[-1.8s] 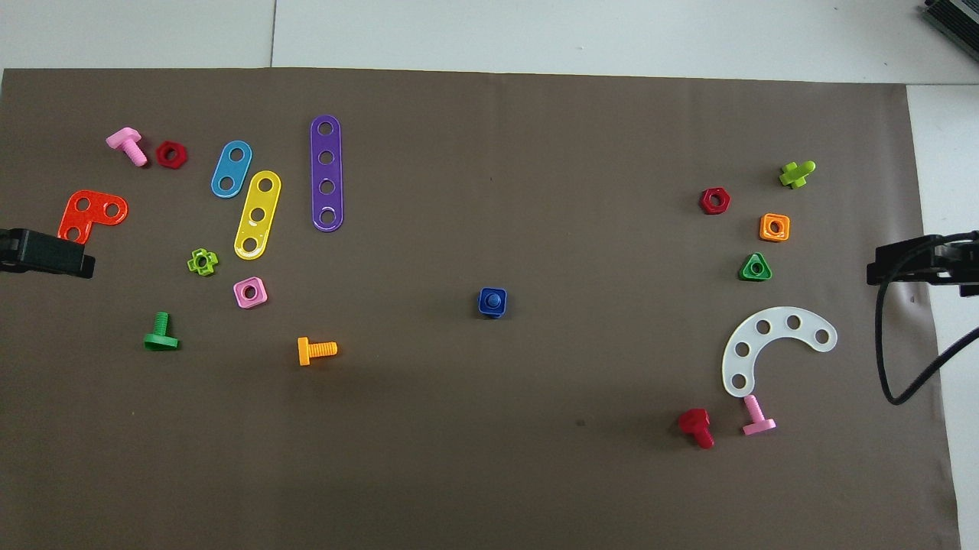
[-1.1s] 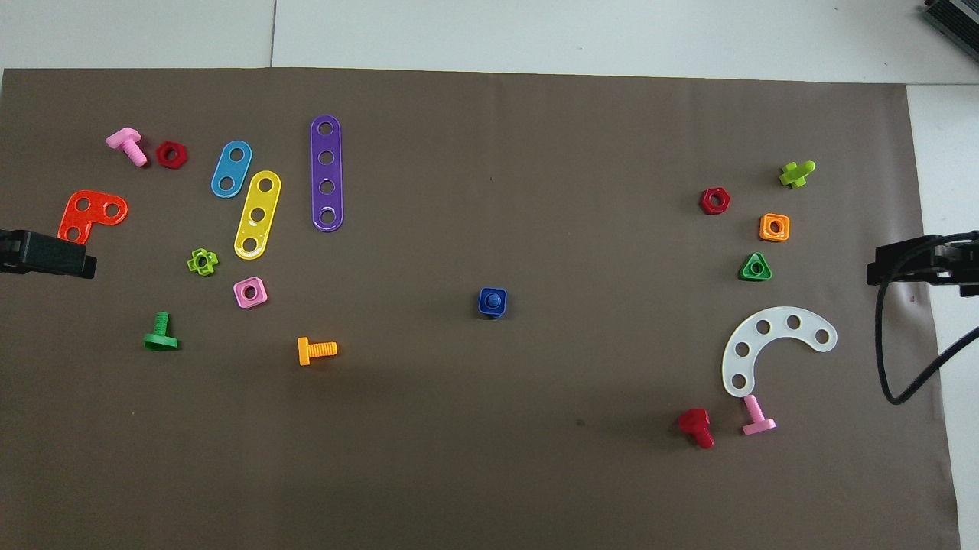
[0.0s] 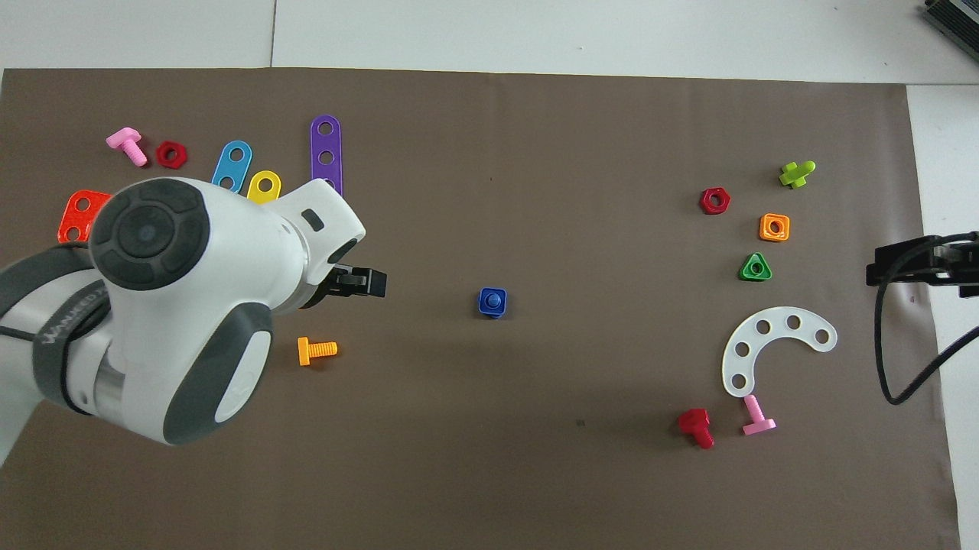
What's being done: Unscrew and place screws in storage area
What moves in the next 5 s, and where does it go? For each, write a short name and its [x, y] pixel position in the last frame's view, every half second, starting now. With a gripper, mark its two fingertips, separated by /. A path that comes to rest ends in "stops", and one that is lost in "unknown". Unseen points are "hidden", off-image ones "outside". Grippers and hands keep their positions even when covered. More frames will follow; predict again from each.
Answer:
robot's left gripper: [363, 283]/[295, 277] [435, 293]/[372, 283] [484, 307]/[424, 297] [515, 302]/[460, 294] [515, 297]/[464, 291] [513, 299]/[468, 295] [511, 300]/[475, 298] [507, 300]/[478, 298] [506, 299]/[480, 298] [507, 295]/[481, 295] [503, 290]/[475, 290]

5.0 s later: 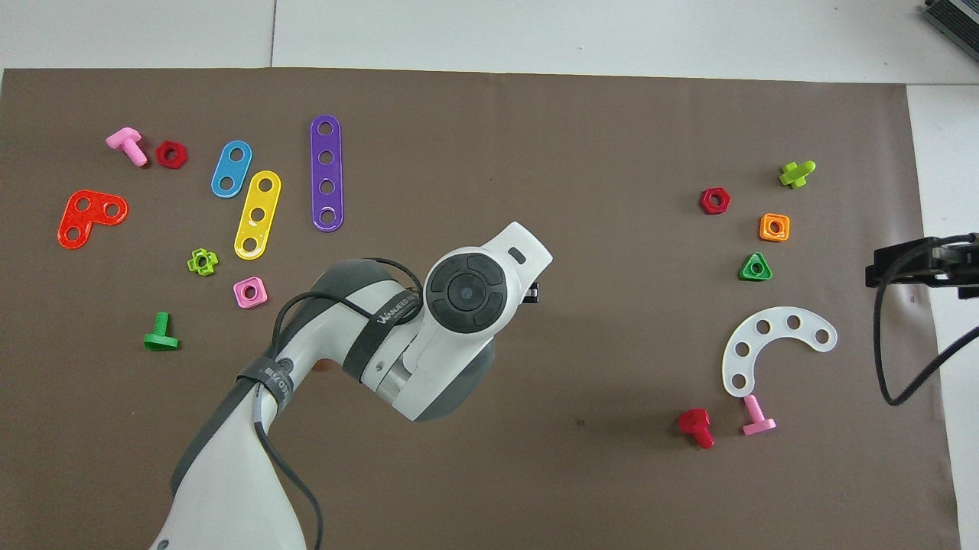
blue square nut: hidden hidden [353, 275] [319, 273] [302, 274] stops
robot's left gripper: [504, 290]/[476, 290] [463, 274]/[434, 277] [380, 270]/[352, 273] [324, 264]/[297, 266] [312, 269]/[274, 270] [311, 258]/[256, 259] [224, 236]/[160, 232] [117, 213]/[41, 206] [60, 231]/outside [50, 271]/outside [55, 270]/outside
robot's right gripper: [960, 288]/[873, 277] [956, 287]/[870, 276] [862, 265]/[781, 260] [655, 260]/[586, 254] [536, 270]/[476, 265] [519, 281]/[463, 279] [516, 291]/[468, 291] [511, 295]/[476, 296] [509, 296]/[479, 297] [500, 297]/[489, 298] [504, 290]/[493, 290]

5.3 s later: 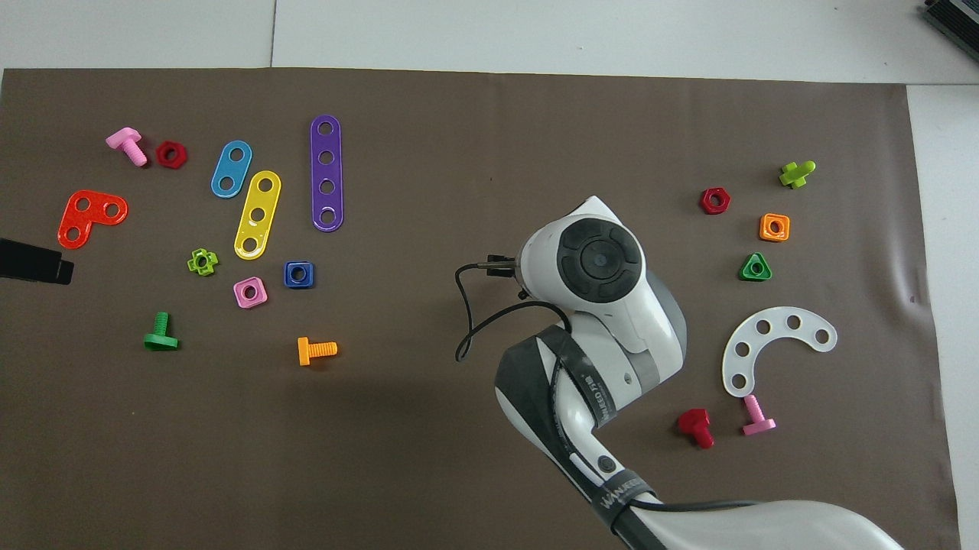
blue screw: hidden [614, 243] [690, 240] [712, 265] [714, 277] stops
robot's right gripper: [534, 269]/[522, 268] [622, 237]/[609, 235] [698, 235]/[686, 234] [723, 261]/[712, 261] [721, 273]/[710, 272] [725, 276]/[708, 275] [749, 261]/[696, 259] [807, 239]/[745, 231] [932, 269]/[854, 254] outside/[898, 262] [975, 278]/[886, 265]

